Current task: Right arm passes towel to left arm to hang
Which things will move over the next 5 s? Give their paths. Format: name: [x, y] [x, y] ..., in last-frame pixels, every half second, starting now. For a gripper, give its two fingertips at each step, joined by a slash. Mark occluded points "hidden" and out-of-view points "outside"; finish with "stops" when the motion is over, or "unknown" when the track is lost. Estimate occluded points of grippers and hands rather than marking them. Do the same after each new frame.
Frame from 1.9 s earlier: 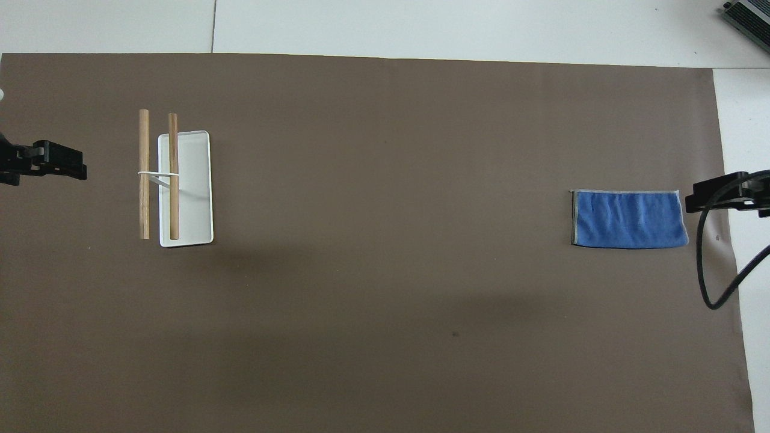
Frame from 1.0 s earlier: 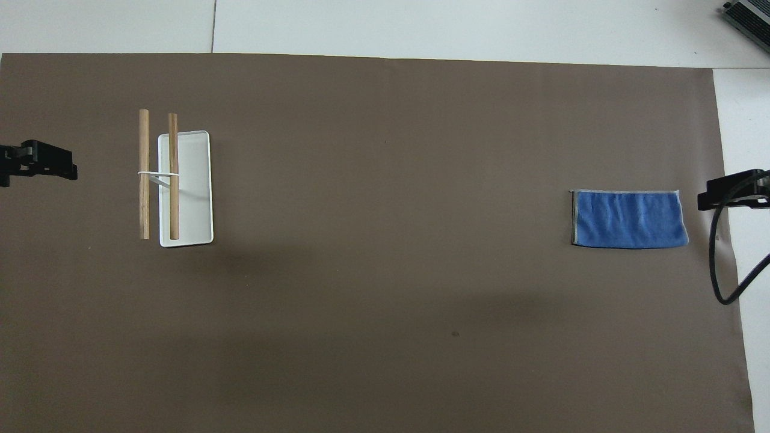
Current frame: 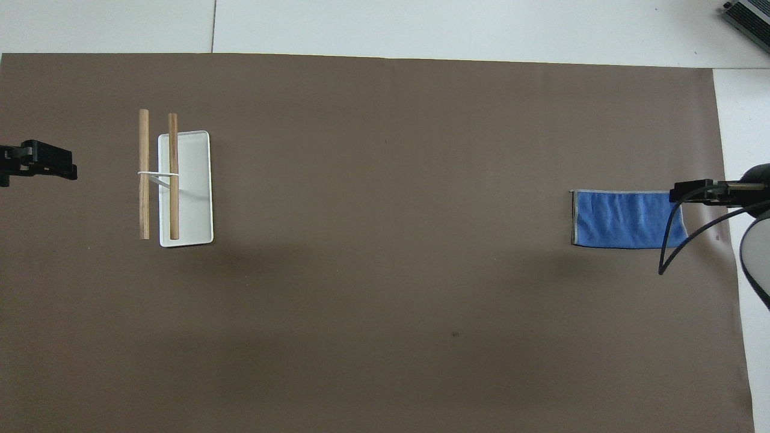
blue towel: [629, 219] [629, 219] [629, 219] [629, 219] [629, 219] [629, 217] [617, 209] [597, 200] [533, 192] [468, 189] [414, 187]
robot's left gripper: [69, 172]/[6, 179] [69, 172]/[6, 179] [69, 172]/[6, 179] [69, 172]/[6, 179] [69, 172]/[6, 179] [69, 172]/[6, 179] [69, 172]/[6, 179] [71, 172]/[7, 179] [69, 171]/[4, 178] [94, 156]/[39, 176] [131, 138]/[97, 179]
robot's right gripper: [728, 200]/[674, 195] [702, 199]/[654, 198] [680, 205]/[636, 204] [666, 216]/[625, 216] [662, 218]/[626, 218] [647, 216]/[638, 216] [641, 209]/[636, 209] [612, 198]/[607, 198] [545, 189]/[540, 187] [476, 181]/[472, 177] [424, 176]/[420, 171]

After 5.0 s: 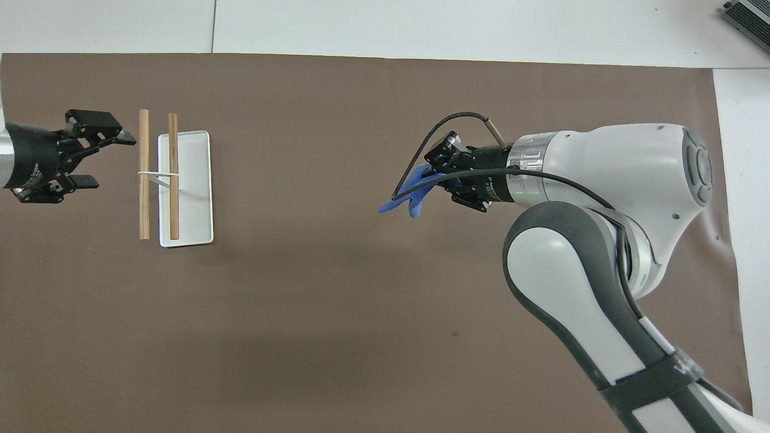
blue towel: [416, 188] [377, 177] [363, 170] [351, 164] [340, 167] stops
robot's left gripper: [129, 139]/[94, 179] [187, 127]/[173, 178] [218, 130]/[215, 185] [243, 135]/[252, 190] [270, 140]/[282, 195] [293, 147]/[305, 200] [295, 152]/[307, 201] [299, 164]/[312, 207] [301, 165]/[311, 202] [295, 153]/[307, 190] [302, 171]/[303, 173]
robot's right gripper: [426, 177]/[422, 172] [386, 169]/[384, 163] [381, 164]/[379, 157] [366, 151]/[366, 144] [354, 158]/[354, 151] stops

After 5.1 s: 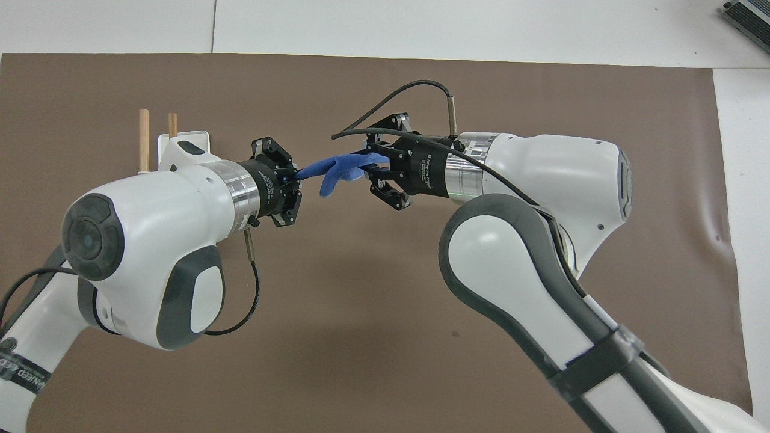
blue towel: [337, 170] [327, 184] [317, 193] [288, 185] [236, 175] [191, 170] [164, 161] [143, 155] [147, 158] [152, 161] [156, 165]
robot's left gripper: [302, 171]/[303, 172] [302, 172]/[303, 173] [292, 167]/[292, 168] [261, 155]/[261, 157] [214, 150]/[214, 151] [160, 141]/[160, 142] [120, 137]/[119, 138] [75, 127]/[75, 129] [88, 135]/[88, 136] [103, 136]/[102, 137] [113, 135]/[113, 136]
robot's right gripper: [352, 162]/[351, 154] [363, 182]/[357, 146] [463, 215]/[434, 171] [573, 207]/[527, 182] [612, 197]/[560, 182] [677, 188]/[621, 178] [735, 195]/[672, 185] [741, 200]/[677, 190] [727, 201]/[662, 193] stops

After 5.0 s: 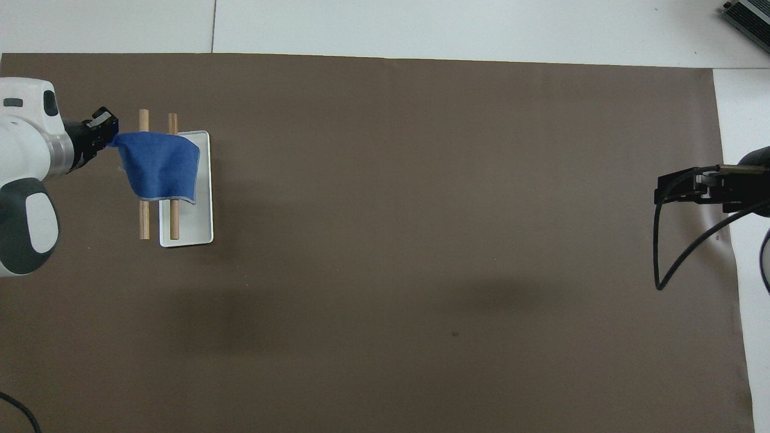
robot's left gripper: [113, 135]/[112, 136] [117, 138]/[116, 138] [113, 141]/[112, 142] [116, 137]/[108, 146] [108, 120]/[86, 141] [92, 120]/[65, 136] [85, 138]/[54, 147] [62, 156]/[27, 166] [47, 165]/[8, 174] [46, 163]/outside [47, 163]/outside

